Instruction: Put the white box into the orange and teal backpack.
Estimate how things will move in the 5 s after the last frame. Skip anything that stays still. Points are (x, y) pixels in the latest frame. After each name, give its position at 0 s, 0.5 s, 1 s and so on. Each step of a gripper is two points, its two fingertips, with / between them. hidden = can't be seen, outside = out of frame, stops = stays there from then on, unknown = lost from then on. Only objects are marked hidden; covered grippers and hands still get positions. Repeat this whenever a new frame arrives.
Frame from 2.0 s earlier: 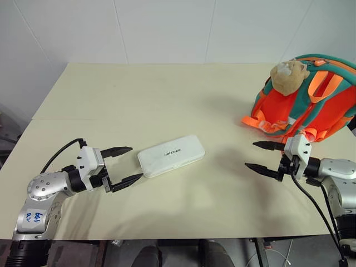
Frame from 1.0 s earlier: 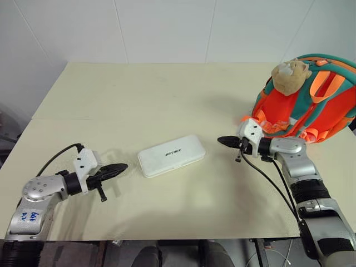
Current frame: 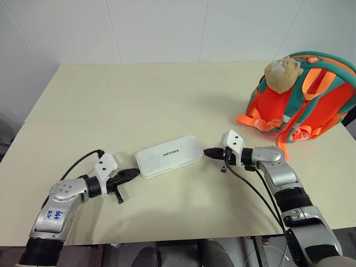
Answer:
white box: (170, 156) (174, 160) (180, 166) (188, 171) (188, 171) (188, 171) (188, 171) (188, 171) (188, 171) (186, 169) (184, 167)
left gripper: (140, 170)/(140, 172) (140, 170)/(141, 172) (144, 172)/(145, 174) (152, 176)/(152, 178) (137, 175)/(141, 185) (140, 170)/(144, 174) (148, 172)/(153, 174) (156, 171)/(161, 172) (156, 171)/(161, 172) (157, 171)/(162, 172) (162, 171)/(167, 172)
right gripper: (204, 151)/(204, 152) (208, 159)/(208, 161) (215, 170)/(215, 172) (224, 175)/(224, 177) (234, 169)/(232, 180) (233, 166)/(230, 180) (228, 168)/(226, 183) (223, 172)/(222, 187) (226, 166)/(222, 179) (219, 170)/(215, 182) (217, 167)/(213, 180)

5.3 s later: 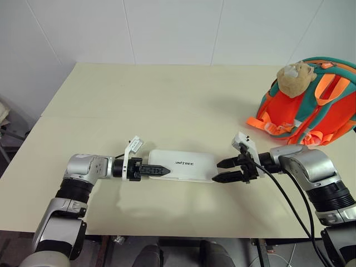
white box: (183, 166) (186, 167) (180, 166) (177, 158) (173, 160) (168, 161) (158, 155) (146, 148) (133, 145) (132, 124) (144, 93)
orange and teal backpack: (308, 99) (308, 99) (308, 99) (308, 99) (308, 99) (308, 99) (280, 106) (246, 114) (233, 128) (235, 139) (232, 139)
tan plush zipper charm: (289, 77) (289, 77) (289, 77) (289, 77) (289, 77) (289, 77) (255, 77) (212, 76) (203, 107) (209, 129) (205, 132)
left gripper: (165, 170)/(171, 171) (167, 171)/(172, 172) (161, 171)/(166, 173) (156, 165)/(162, 168) (152, 167)/(157, 170) (148, 168)/(153, 173) (139, 163)/(144, 167) (129, 156)/(134, 159) (119, 154)/(123, 157) (114, 139)/(120, 142) (119, 116)/(126, 119)
right gripper: (216, 165)/(212, 179) (222, 173)/(219, 187) (243, 167)/(236, 179) (294, 137)/(274, 144) (320, 119)/(298, 124) (294, 110)/(283, 110) (259, 112)/(251, 112) (223, 118)/(218, 116) (226, 146)/(221, 146) (233, 164)/(228, 165) (228, 163)/(223, 164)

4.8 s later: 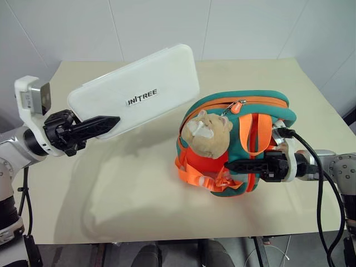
white box: (136, 92) (149, 92) (161, 95) (184, 114) (210, 114) (216, 121) hidden hidden hidden hidden hidden
orange and teal backpack: (233, 141) (231, 137) (231, 134) (231, 136) (230, 136) (227, 138) (222, 139) (222, 138) stops
tan plush zipper charm: (207, 134) (202, 128) (200, 124) (201, 124) (198, 123) (195, 126) (192, 131) (194, 130) (195, 129) (193, 125) (165, 114)
left gripper: (113, 116)/(120, 118) (126, 113)/(132, 117) (138, 111)/(143, 116) (161, 117)/(164, 126) (193, 116)/(191, 125) (201, 123)/(196, 134) (194, 125)/(187, 145) (180, 117)/(172, 148) (187, 112)/(184, 147) (194, 109)/(197, 137) (164, 105)/(169, 119)
right gripper: (229, 164)/(224, 165) (226, 162)/(221, 163) (224, 161)/(218, 162) (220, 160)/(215, 161) (216, 161)/(211, 163) (214, 163)/(209, 165) (211, 163)/(206, 164) (211, 161)/(206, 162) (210, 161)/(205, 162) stops

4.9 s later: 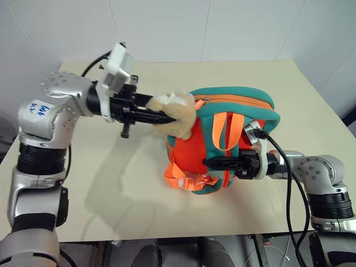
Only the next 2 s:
tan plush zipper charm: (173, 115) (144, 120) (155, 146) (153, 153) (155, 153)
left gripper: (171, 105)/(176, 120) (145, 112)/(148, 123) (158, 140)/(160, 148) (153, 147)/(155, 160) (142, 153)/(145, 175)
right gripper: (207, 161)/(202, 162) (207, 161)/(202, 162) (207, 161)/(202, 162) (214, 159)/(209, 162) (241, 154)/(236, 167)

